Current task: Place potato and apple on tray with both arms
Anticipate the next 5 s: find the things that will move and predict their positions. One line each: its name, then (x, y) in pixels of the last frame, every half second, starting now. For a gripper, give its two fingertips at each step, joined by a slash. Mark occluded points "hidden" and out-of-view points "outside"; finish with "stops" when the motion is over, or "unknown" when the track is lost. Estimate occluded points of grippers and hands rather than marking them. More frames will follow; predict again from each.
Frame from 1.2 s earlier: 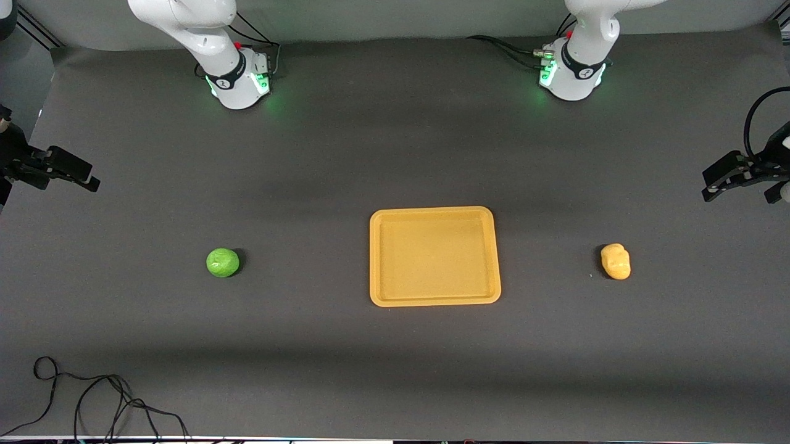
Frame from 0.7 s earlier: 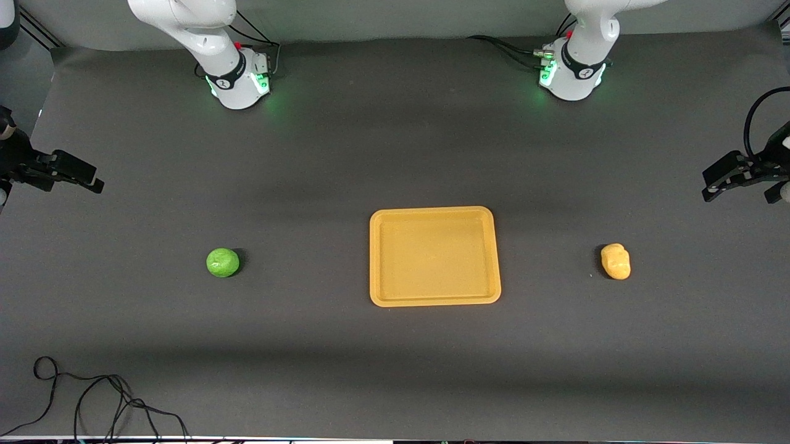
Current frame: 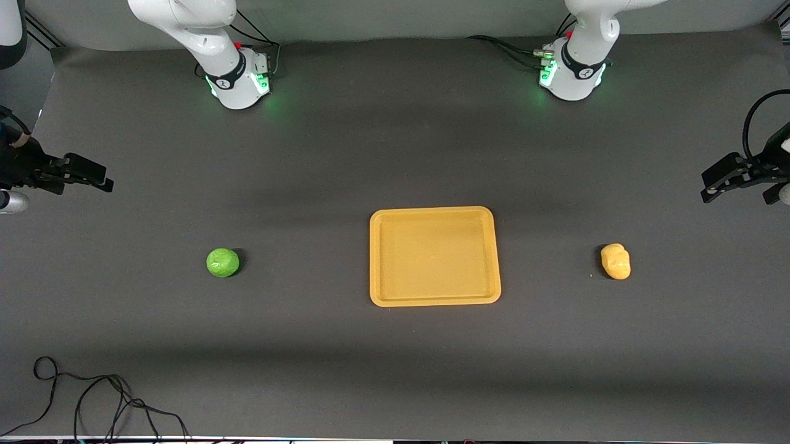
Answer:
green apple: (222, 263) (222, 263) (222, 263) (222, 263) (222, 263) (222, 264) (221, 265) (238, 268) (291, 272) (324, 285) (379, 267)
robot's left gripper: (706, 198)/(764, 199) (687, 209)/(739, 211) (635, 250)/(675, 253) (604, 265)/(638, 268) (601, 265)/(623, 267) (600, 255)/(625, 254) (511, 232)/(536, 230) (461, 235)/(483, 233) (460, 243)/(486, 240) (462, 249)/(495, 245) (536, 255)/(574, 250)
robot's right gripper: (65, 189)/(110, 187) (98, 216)/(140, 213) (129, 239)/(168, 236) (154, 245)/(189, 243) (181, 250)/(213, 248) (198, 252)/(228, 250) (210, 260)/(235, 259) (211, 265)/(237, 264) (275, 265)/(303, 267) (311, 278)/(339, 284) (388, 254)/(415, 257)

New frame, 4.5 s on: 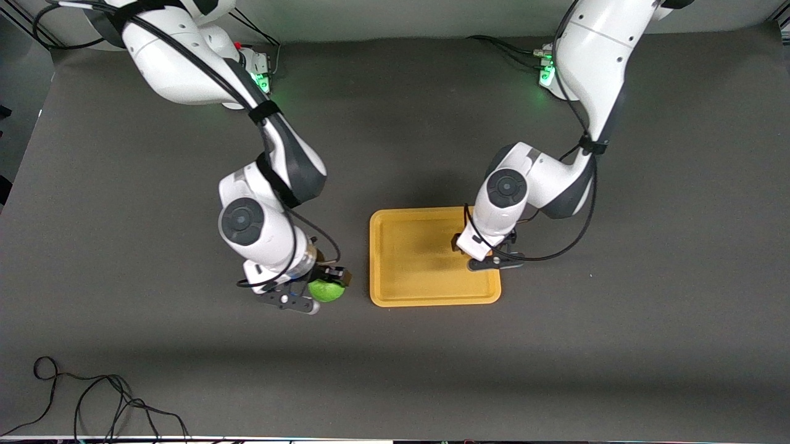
green apple: (326, 286) (382, 266) (426, 250) (419, 254) stops
robot's left gripper: (463, 250)/(496, 246) (540, 255)/(580, 249) (650, 224)/(696, 224) (675, 200)/(727, 200) (675, 200)/(728, 201) (675, 195)/(727, 196) (674, 191)/(725, 192) (672, 188)/(724, 189) (672, 188)/(723, 189) (675, 187)/(726, 188) (678, 186)/(731, 186)
robot's right gripper: (314, 277)/(342, 283) (392, 253)/(419, 255) (407, 250)/(433, 252) (403, 252)/(428, 255) (401, 250)/(427, 253) (393, 250)/(426, 254) (345, 264)/(382, 274) (247, 260)/(287, 272) (120, 243)/(161, 254) (91, 217)/(134, 225) (71, 198)/(114, 203)

